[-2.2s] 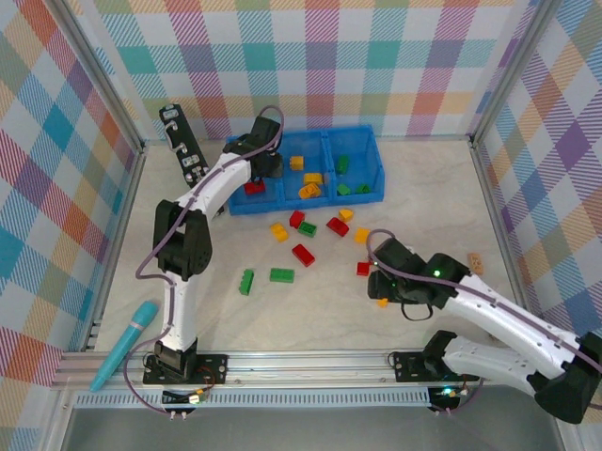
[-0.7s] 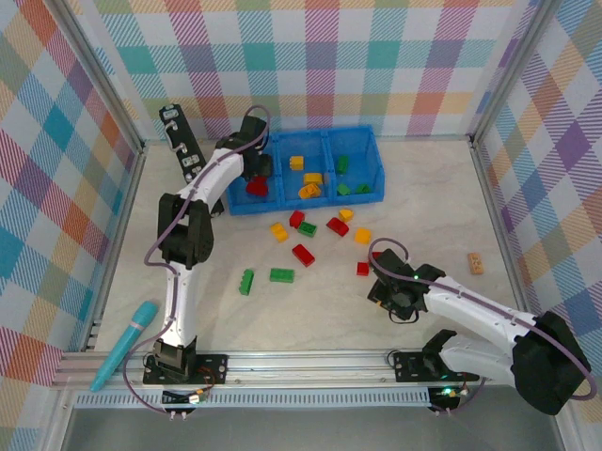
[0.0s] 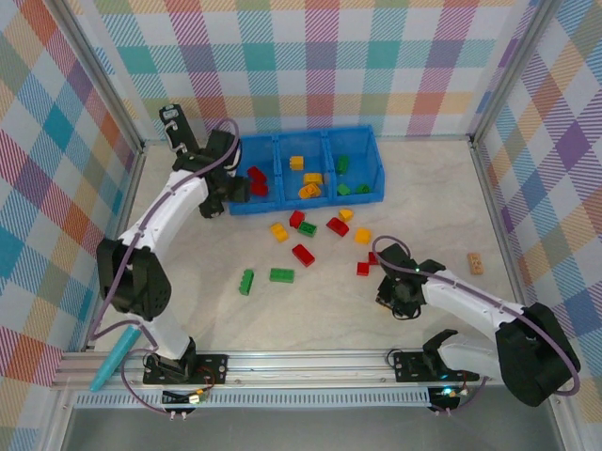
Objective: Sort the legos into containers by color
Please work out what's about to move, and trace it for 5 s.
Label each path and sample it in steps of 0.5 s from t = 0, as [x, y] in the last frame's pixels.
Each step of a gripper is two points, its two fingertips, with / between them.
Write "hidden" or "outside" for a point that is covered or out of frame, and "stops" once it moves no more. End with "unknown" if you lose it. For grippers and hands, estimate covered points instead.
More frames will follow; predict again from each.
small yellow brick: [386, 303] hidden hidden hidden hidden [295, 181] stops
robot's left gripper: [220, 193]/[241, 194] [206, 222]/[229, 222] [207, 237]/[231, 236] [207, 252]/[232, 249] [208, 253]/[233, 250] [208, 253]/[233, 250] [207, 249]/[233, 248] [206, 249]/[233, 248] [204, 247]/[234, 246] [204, 246]/[235, 245] [204, 260]/[235, 257]
robot's right gripper: [384, 301]/[391, 306] [376, 245]/[384, 247] [339, 163]/[347, 162] [304, 163]/[311, 160] [302, 178]/[311, 175] [299, 194]/[312, 187] [297, 221]/[308, 207] [301, 232]/[311, 219] [302, 236]/[309, 227] [316, 227]/[320, 222] [355, 166]/[361, 163]

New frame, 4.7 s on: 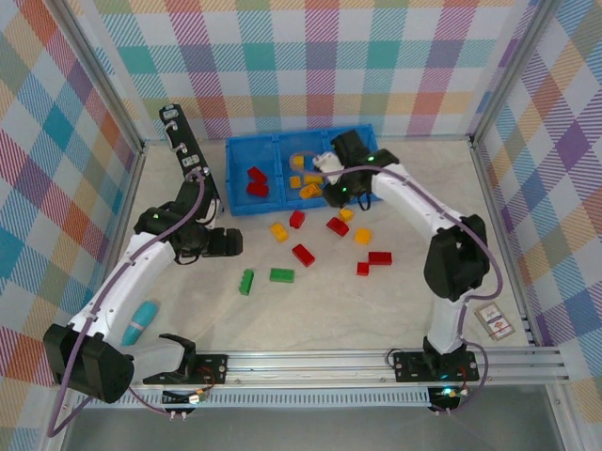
robot's left gripper: [205, 248]/[235, 247] [205, 261]/[236, 257] [204, 260]/[235, 257] [204, 259]/[235, 256] [199, 252]/[232, 250] [190, 249]/[226, 247] [180, 251]/[218, 248] [181, 251]/[219, 248] [183, 250]/[221, 247] [183, 249]/[221, 246] [176, 248]/[215, 243]
robot's right gripper: [331, 199]/[336, 194] [355, 160]/[361, 158] [348, 170]/[359, 168] [343, 171]/[356, 165] [287, 238]/[293, 223] [276, 284]/[280, 265] [276, 289]/[280, 269] [279, 280]/[281, 272] [319, 214]/[325, 208] [344, 169]/[351, 166] [356, 169]/[363, 167]

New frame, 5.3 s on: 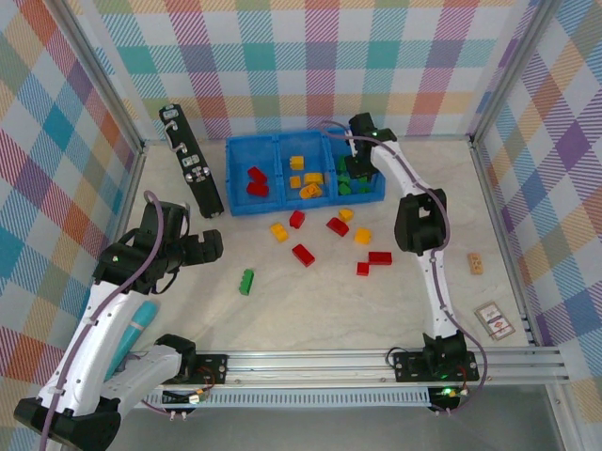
long green brick: [246, 282] [246, 282] [246, 282] [246, 282] [246, 282] [249, 282] hidden hidden hidden hidden [354, 157]
robot's left gripper: [174, 247]/[213, 242] [174, 246]/[213, 241] [172, 239]/[210, 234] [156, 235]/[198, 233] [152, 247]/[194, 250] [150, 257]/[191, 261] [147, 258]/[189, 260] [160, 247]/[202, 250] [180, 242]/[220, 244] [190, 237]/[229, 236] [193, 239]/[232, 234]
robot's right gripper: [356, 173]/[364, 171] [352, 176]/[364, 173] [347, 167]/[362, 164] [267, 240]/[289, 239] [240, 273]/[262, 274] [246, 283]/[256, 283] [288, 269]/[296, 269] [327, 159]/[335, 158] [352, 143]/[359, 143] [349, 151]/[356, 150] [347, 148]/[359, 145]

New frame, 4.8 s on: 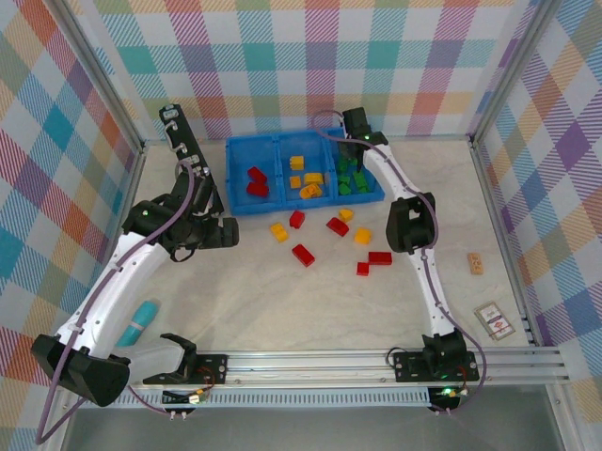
long red brick: [303, 255] [303, 255] [303, 255] [299, 257] [296, 259] [284, 231] [263, 190] [253, 175] [250, 175] [242, 171] [242, 171]
robot's left gripper: [191, 237]/[229, 235] [219, 252]/[255, 244] [271, 267]/[301, 258] [285, 261]/[312, 249] [289, 262]/[302, 257] [282, 260]/[291, 258] [245, 168]/[255, 165] [248, 168]/[257, 166] [236, 168]/[252, 164] [231, 165]/[252, 161] [212, 140]/[237, 134]
robot's right gripper: [348, 148]/[358, 145] [349, 154]/[362, 149] [358, 135]/[375, 130] [368, 162]/[389, 157] [365, 155]/[386, 152] [360, 172]/[380, 172] [368, 226]/[389, 228] [372, 248]/[399, 253] [371, 254]/[398, 260] [366, 258]/[393, 264] [370, 260]/[391, 264]

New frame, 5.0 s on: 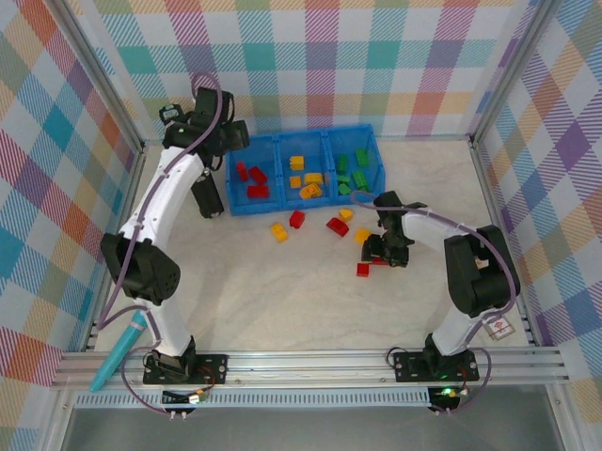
long red brick: [380, 258] [379, 254] hidden hidden hidden hidden hidden [261, 176] stops
robot's left gripper: [212, 140]/[237, 134] [200, 151]/[228, 147] [160, 167]/[196, 164] [148, 195]/[186, 194] [162, 205]/[198, 204] [174, 215]/[208, 212] [192, 242]/[222, 233] [248, 248]/[275, 240] [270, 236]/[296, 228] [269, 239]/[294, 232] [267, 240]/[277, 237]
robot's right gripper: [370, 260]/[391, 264] [373, 252]/[393, 253] [335, 175]/[355, 170] [289, 155]/[307, 145] [264, 170]/[278, 157] [260, 183]/[272, 168] [257, 183]/[273, 163] [288, 153]/[310, 132] [347, 189]/[376, 177] [352, 201]/[380, 191] [348, 202]/[377, 193]

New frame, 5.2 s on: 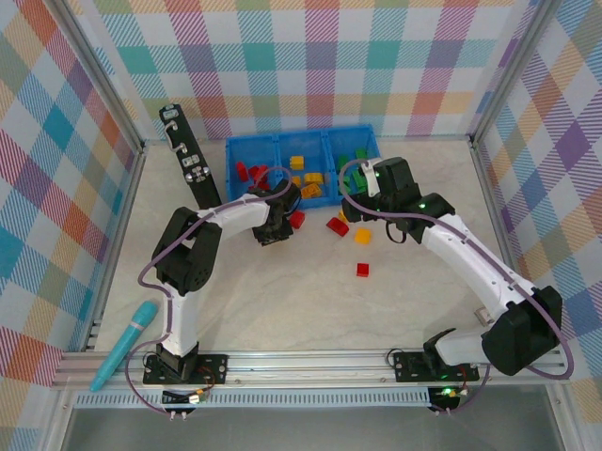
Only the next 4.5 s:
robot's left gripper: [268, 240]/[276, 237] [275, 214]/[283, 213] [295, 177]/[304, 176] [292, 168]/[300, 167] [302, 163]/[311, 161] [303, 157]/[317, 152] [300, 138]/[316, 134] [283, 133]/[301, 130] [228, 154]/[249, 154] [199, 169]/[221, 168]
robot's right gripper: [349, 204]/[377, 195] [362, 225]/[390, 224] [357, 221]/[384, 222] [359, 221]/[386, 222] [357, 224]/[383, 227] [355, 227]/[382, 230] [353, 234]/[377, 238] [357, 234]/[370, 236] [352, 190]/[366, 190] [316, 151]/[329, 149]

